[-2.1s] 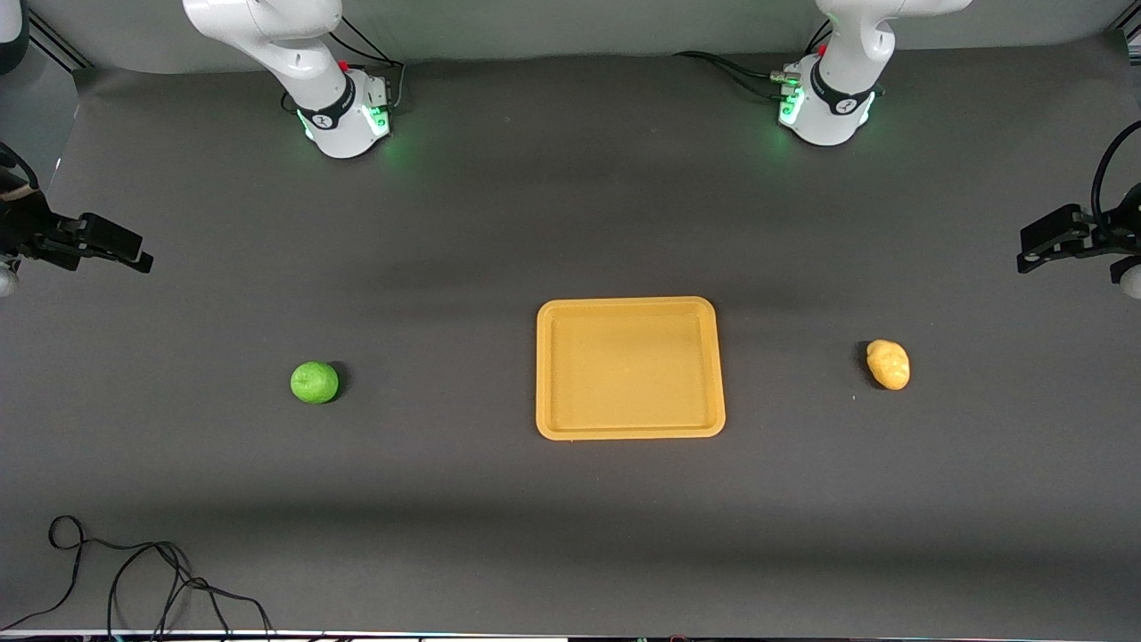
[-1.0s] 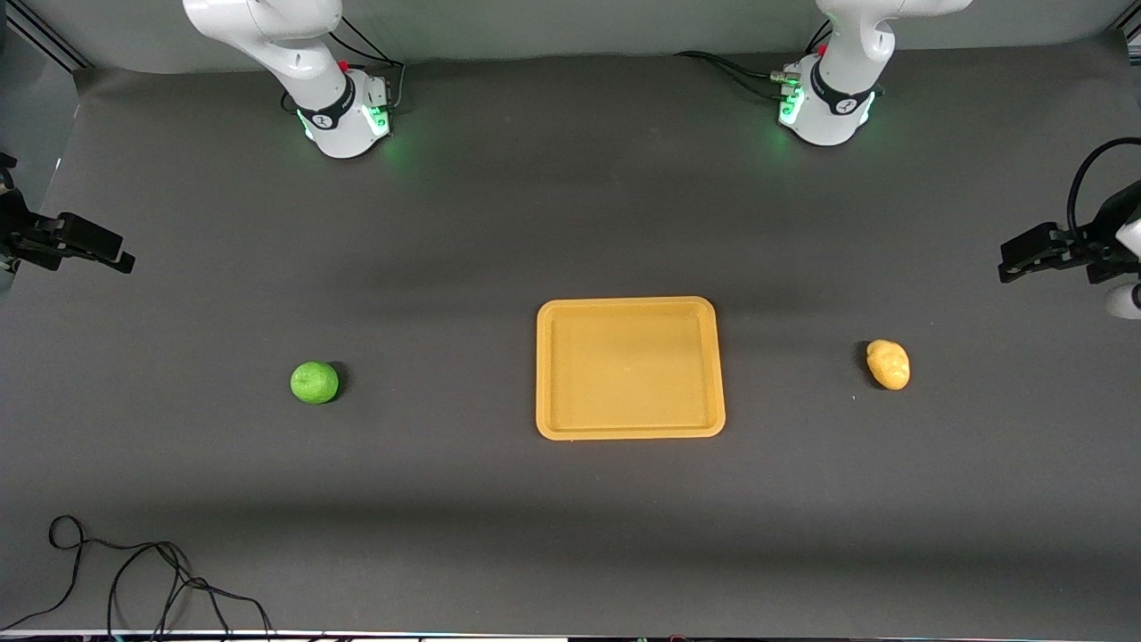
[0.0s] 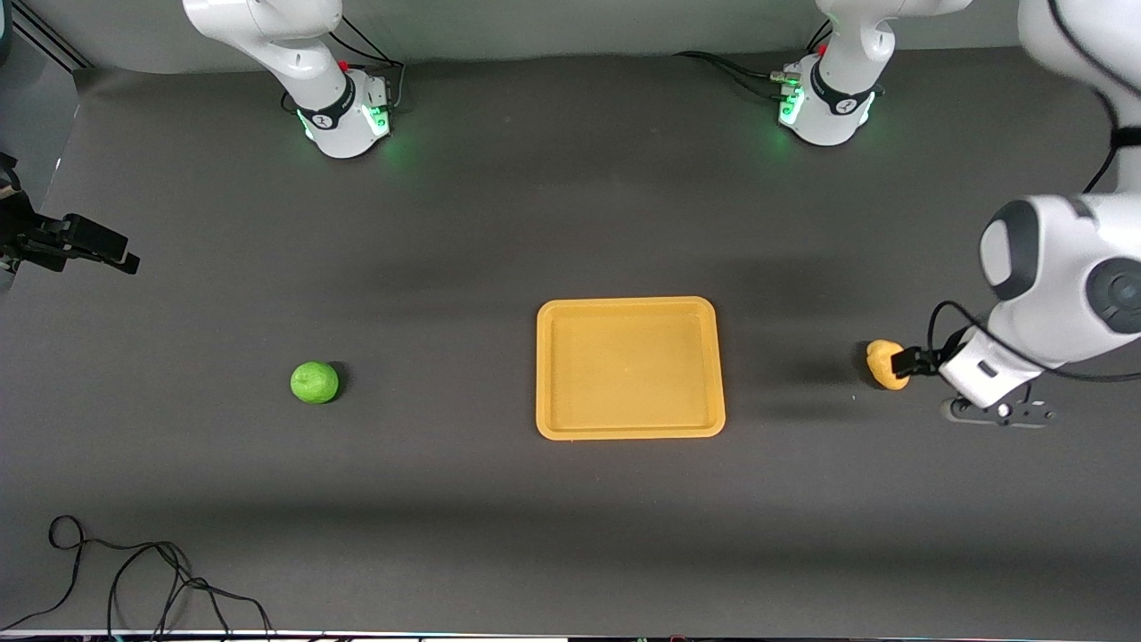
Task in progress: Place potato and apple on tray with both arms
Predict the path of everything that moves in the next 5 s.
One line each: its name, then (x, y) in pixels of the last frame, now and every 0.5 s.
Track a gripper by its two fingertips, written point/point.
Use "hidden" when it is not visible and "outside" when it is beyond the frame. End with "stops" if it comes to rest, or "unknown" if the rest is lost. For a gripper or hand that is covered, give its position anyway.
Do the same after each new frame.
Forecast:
yellow potato: (888, 364) (888, 364) (888, 364) (887, 364) (878, 359) (868, 354) (783, 345) (718, 341) (695, 342) (672, 344) (661, 344)
robot's left gripper: (901, 375)/(959, 378) (895, 401)/(947, 405) (882, 392)/(932, 396) (876, 381)/(925, 385) (872, 375)/(905, 378) (863, 371)/(893, 373) (773, 360)/(803, 356) (690, 357)/(718, 350) (654, 355)/(680, 347) (653, 362)/(682, 352) (668, 361)/(715, 348)

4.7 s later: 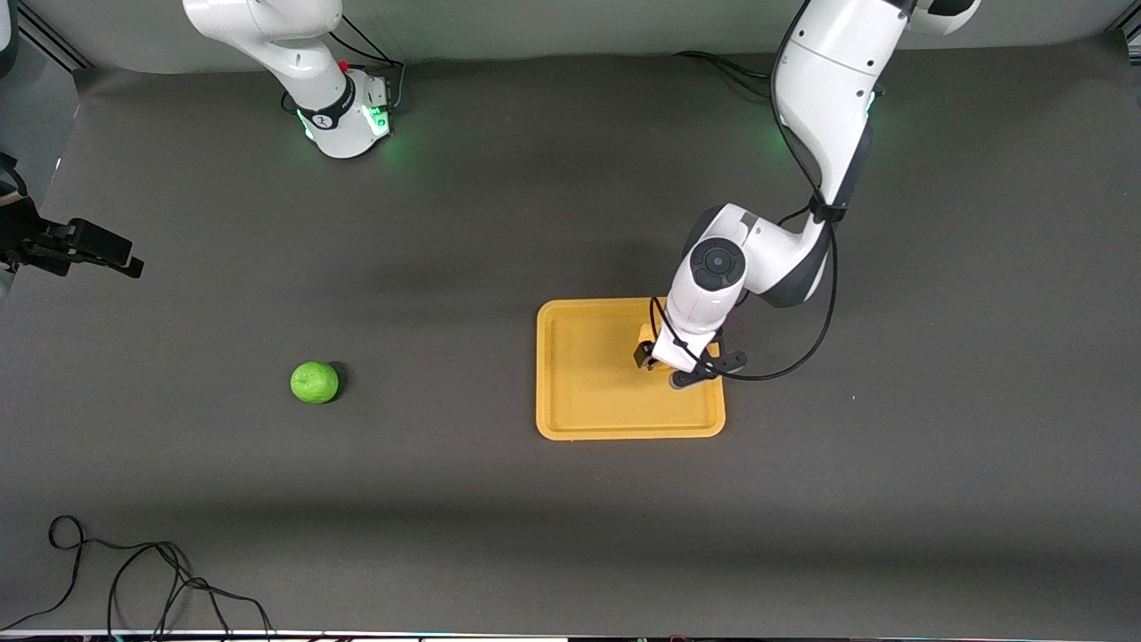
green apple: (314, 382) (314, 382) (314, 382) (314, 382) (314, 382) (313, 382) (311, 381) (305, 366) (478, 350) (581, 349) (593, 368)
robot's left gripper: (649, 365)/(691, 351) (730, 335)/(786, 326) (924, 287)/(991, 289) (996, 266)/(1064, 270) (1005, 270)/(1074, 273) (1006, 270)/(1075, 274) (1005, 270)/(1072, 274) (1002, 270)/(1069, 275) (998, 272)/(1066, 277) (984, 279)/(1053, 288) (990, 280)/(1058, 287)
robot's right gripper: (71, 269)/(137, 271) (72, 269)/(138, 271) (141, 312)/(204, 310) (233, 375)/(286, 373) (265, 386)/(312, 385) (279, 386)/(324, 386) (290, 385)/(325, 385) (275, 373)/(317, 370) (450, 352)/(495, 356) (559, 356)/(598, 363) (571, 370)/(608, 377)

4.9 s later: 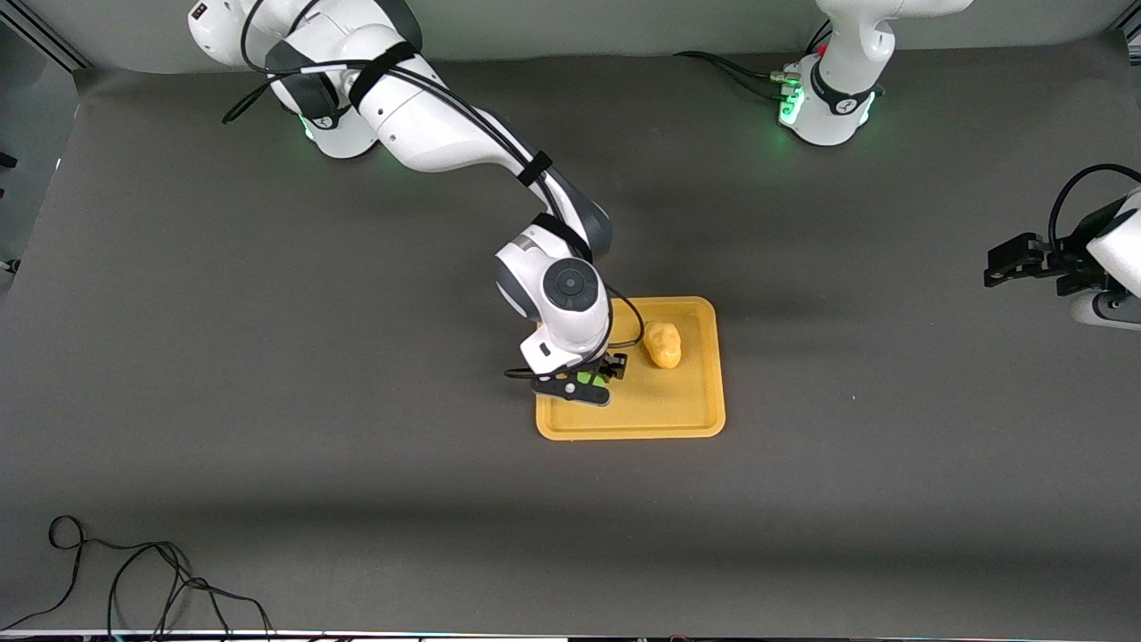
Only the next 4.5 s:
robot's right gripper: (567, 371)/(604, 378) (580, 366)/(616, 372) (574, 371)/(610, 377) (568, 370)/(615, 377) (543, 340)/(599, 350) (324, 304)/(395, 307) (121, 280)/(193, 276) (43, 278)/(114, 279) (62, 278)/(132, 277) (63, 278)/(133, 278)

